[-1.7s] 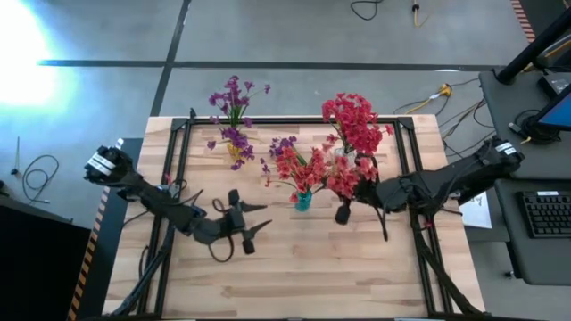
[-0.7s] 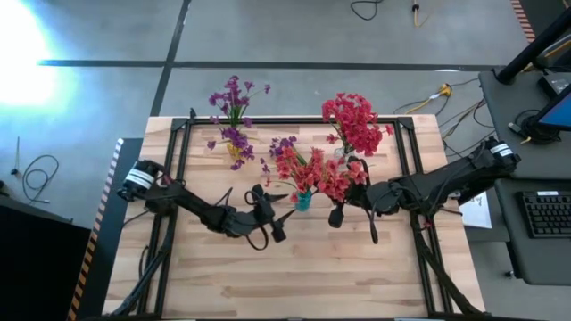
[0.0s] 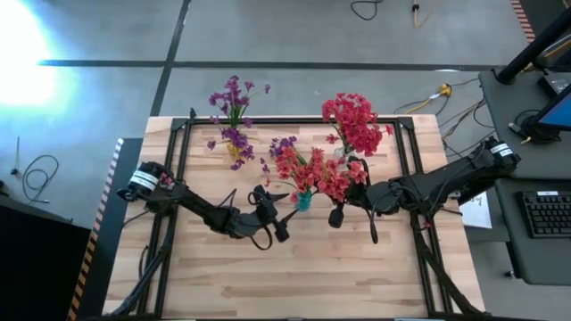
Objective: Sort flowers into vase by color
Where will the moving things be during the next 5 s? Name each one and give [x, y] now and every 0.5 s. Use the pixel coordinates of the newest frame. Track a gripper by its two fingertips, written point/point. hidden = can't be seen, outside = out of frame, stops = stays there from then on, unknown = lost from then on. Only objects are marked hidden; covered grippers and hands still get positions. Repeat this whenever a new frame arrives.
robot's left gripper: [290, 195]/[298, 209] [290, 192]/[302, 214] [293, 195]/[305, 215] [295, 191]/[308, 210] [293, 187]/[307, 205] [295, 186]/[308, 204] [296, 185]/[309, 203] [297, 183]/[310, 201] [304, 186]/[316, 204] [306, 187]/[318, 203] [307, 189]/[316, 201]

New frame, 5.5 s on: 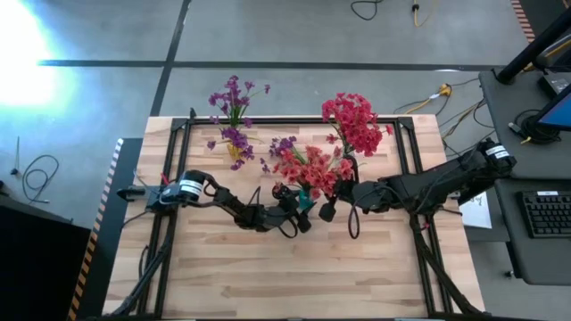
robot's left gripper: [308, 190]/[316, 202] [307, 191]/[316, 202] [306, 190]/[316, 204] [301, 190]/[314, 205] [294, 191]/[308, 205] [292, 194]/[306, 209] [288, 194]/[303, 209] stops
robot's right gripper: [310, 178]/[310, 178] [307, 182]/[307, 182] [307, 183]/[307, 182] [307, 183]/[307, 182] [307, 183]/[307, 183] [307, 183]/[307, 183] [307, 183]/[307, 183] [306, 184]/[306, 184] [305, 183]/[306, 183] [304, 187]/[307, 181] [306, 190]/[311, 180]

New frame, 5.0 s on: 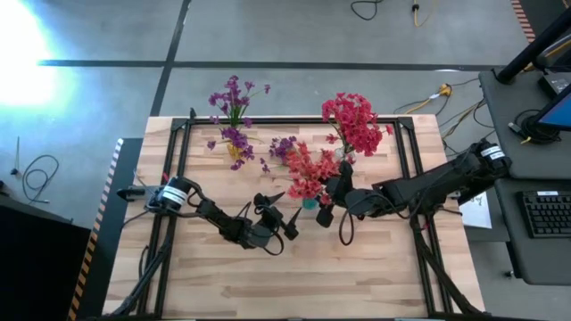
robot's left gripper: [286, 193]/[301, 207] [286, 193]/[301, 207] [286, 193]/[301, 207] [286, 193]/[301, 207] [286, 193]/[301, 207] [286, 192]/[301, 207] [286, 192]/[300, 207] [282, 190]/[297, 204] [269, 187]/[284, 201] [263, 188]/[278, 204] [261, 207]/[273, 225]
robot's right gripper: [306, 190]/[311, 180] [308, 188]/[311, 182] [309, 185]/[310, 184] [311, 186]/[312, 185] [310, 188]/[310, 187] [308, 189]/[309, 188] [307, 192]/[309, 188] [307, 201]/[312, 189] [308, 201]/[314, 188] [310, 199]/[315, 186] [312, 198]/[318, 184]

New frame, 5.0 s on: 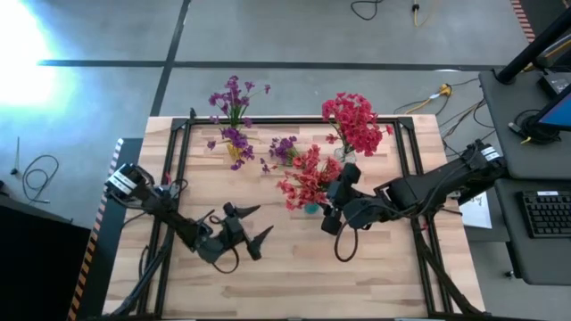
robot's left gripper: [261, 207]/[273, 225] [259, 214]/[270, 233] [259, 217]/[270, 236] [259, 224]/[269, 245] [256, 234]/[264, 257] [264, 239]/[267, 264] [251, 233]/[255, 255] [250, 240]/[253, 261] [248, 236]/[252, 257] [249, 227]/[255, 247] [250, 226]/[257, 244]
robot's right gripper: [312, 198]/[318, 184] [311, 200]/[316, 186] [311, 195]/[317, 180] [352, 227]/[355, 215] [361, 226]/[371, 218] [352, 217]/[361, 211] [343, 197]/[353, 191] [339, 188]/[348, 182] [340, 184]/[348, 179] [341, 183]/[350, 177] [342, 180]/[351, 176]

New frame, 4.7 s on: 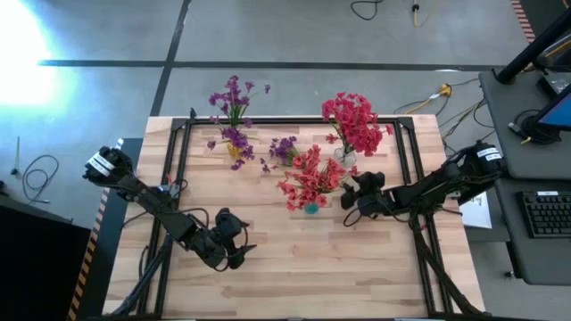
purple flower bunch: [293, 160] [293, 160] [293, 160] [293, 160] [293, 160] [306, 153] [315, 162] [322, 176] [329, 191] [332, 196] [335, 199]
robot's right gripper: [342, 181]/[351, 176] [340, 179]/[349, 175] [338, 179]/[347, 174] [332, 180]/[341, 175] [336, 185]/[344, 181] [341, 184]/[341, 184] [347, 201]/[347, 201] [364, 220]/[364, 220] [374, 229]/[374, 229] [381, 240]/[381, 240] [374, 239]/[380, 232]

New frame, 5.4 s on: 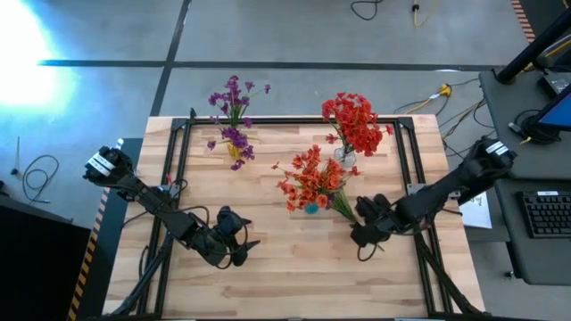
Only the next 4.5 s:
purple flower bunch: [337, 202] [338, 202] [345, 207] [352, 226] [333, 254] [307, 268] [271, 261] [266, 263] [262, 257] [261, 255]
robot's left gripper: [252, 223]/[260, 241] [252, 222]/[260, 241] [252, 225]/[259, 244] [254, 230]/[260, 250] [260, 233]/[263, 254] [267, 243]/[265, 268] [268, 243]/[265, 268] [267, 232]/[268, 256] stops
robot's right gripper: [351, 225]/[359, 214] [351, 220]/[358, 213] [359, 221]/[359, 221] [376, 240]/[376, 240] [358, 267]/[358, 267] [320, 274]/[320, 273] [289, 268]/[289, 267] [276, 260]/[276, 259] [273, 253]/[273, 252] [272, 250]/[272, 250]

